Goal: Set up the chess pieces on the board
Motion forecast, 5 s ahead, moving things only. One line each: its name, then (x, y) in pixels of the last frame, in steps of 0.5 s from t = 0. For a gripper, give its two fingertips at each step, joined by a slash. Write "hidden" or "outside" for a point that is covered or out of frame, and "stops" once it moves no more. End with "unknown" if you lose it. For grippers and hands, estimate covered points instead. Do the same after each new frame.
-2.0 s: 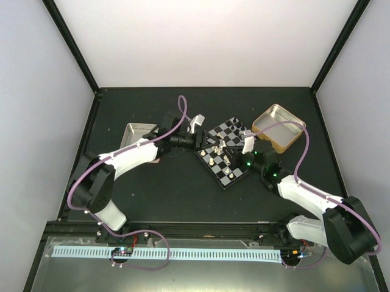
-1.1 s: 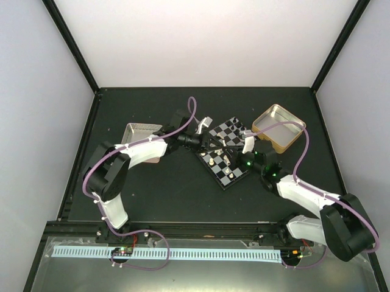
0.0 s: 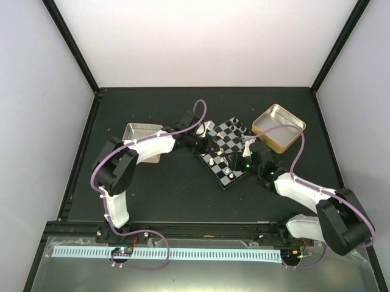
white rook: (218, 149) (198, 143) hidden (195, 142) stops
white rook: hidden (227, 160) (227, 160) hidden hidden hidden hidden (224, 179) stops
left gripper: (219, 148)/(218, 151) (200, 142)/(199, 147) (203, 157)/(201, 162) (221, 178)/(218, 181) (226, 178)/(223, 181) (226, 178)/(223, 181) (226, 177)/(222, 182) (205, 156)/(202, 162) (184, 146)/(182, 153) (179, 145)/(177, 152) (180, 146)/(177, 152)
right gripper: (224, 158)/(225, 153) (233, 160)/(234, 154) (239, 161)/(240, 155) (246, 164)/(247, 158) (246, 165)/(247, 159) (246, 165)/(247, 159) (246, 165)/(247, 159) (236, 159)/(237, 153) (229, 162)/(229, 156) (227, 163)/(228, 159) (226, 163)/(228, 160)

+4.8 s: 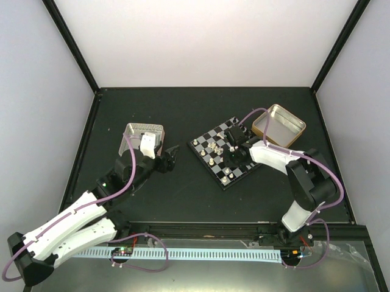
white knight: hidden hidden hidden hidden (227, 144) (218, 149) (218, 150) (218, 151) hidden hidden hidden
left gripper: (179, 145)/(177, 152) (181, 146)/(179, 153) (183, 147)/(180, 154) (187, 149)/(184, 155) (196, 148)/(194, 154) (216, 146)/(215, 151) (220, 148)/(219, 151) (219, 147)/(218, 151) (203, 144)/(200, 148) stops
right gripper: (226, 164)/(228, 159) (227, 163)/(228, 160) (227, 163)/(228, 160) (229, 162)/(230, 159) (227, 148)/(229, 146) (218, 152)/(220, 149) (217, 153)/(219, 151) (216, 157)/(223, 150) (229, 156)/(230, 147) (232, 155)/(232, 146) (233, 155)/(234, 145)

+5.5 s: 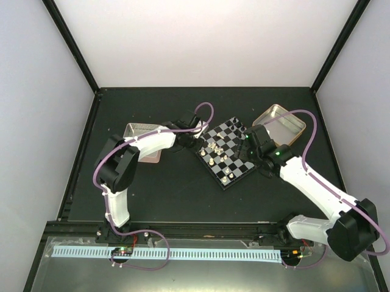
white pawn: (225, 157) (225, 157) (225, 157) (225, 157) (225, 157) hidden hidden hidden hidden hidden (221, 165)
left gripper: (202, 145)/(199, 149) (202, 145)/(199, 149) (203, 145)/(199, 149) (201, 138)/(197, 144) (195, 132)/(193, 138) (183, 134)/(181, 141) (171, 136)/(169, 144) (163, 138)/(161, 146) stops
right gripper: (235, 154)/(236, 145) (235, 154)/(236, 145) (235, 154)/(236, 145) (234, 154)/(235, 145) (224, 153)/(224, 146) (223, 155)/(224, 149) (222, 157)/(223, 152) (221, 160)/(223, 155) (219, 160)/(221, 156) stops

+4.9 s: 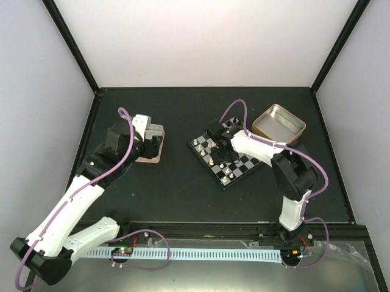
white pawn: (210, 145) hidden hidden hidden hidden hidden hidden hidden hidden hidden (201, 139)
right gripper: (216, 161)/(219, 158) (215, 160)/(218, 156) (213, 159)/(216, 155) (209, 152)/(212, 148) (205, 147)/(209, 144) (204, 147)/(207, 144) (202, 146)/(206, 144) (199, 141)/(202, 139) (198, 141)/(202, 138) (202, 140)/(207, 138) (210, 143)/(214, 140)

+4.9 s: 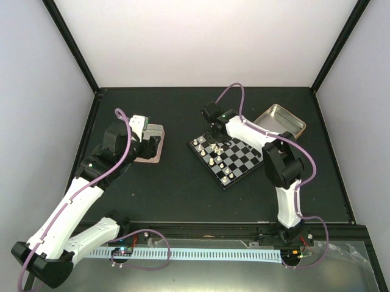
white pawn: (213, 145) hidden hidden hidden hidden hidden (205, 144) (205, 144) (205, 144) hidden hidden
right gripper: (210, 142)/(214, 140) (211, 146)/(214, 144) (208, 145)/(212, 143) (206, 145)/(209, 142) (203, 145)/(206, 143) (202, 143)/(206, 141) (207, 140)/(211, 138) (210, 146)/(215, 144) (211, 150)/(215, 147) (209, 150)/(212, 148) (207, 151)/(210, 148)

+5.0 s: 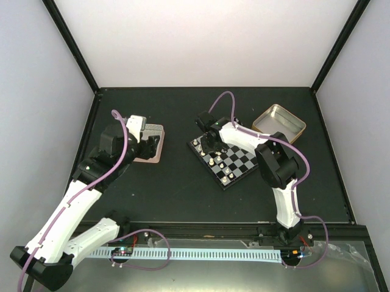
right gripper: (207, 151)/(210, 148) (206, 149)/(210, 146) (206, 147)/(210, 144) (207, 145)/(212, 143) (212, 147)/(217, 145) (212, 150)/(216, 147) (214, 150)/(218, 148) (217, 150)/(221, 148) (219, 151)/(223, 148) stops

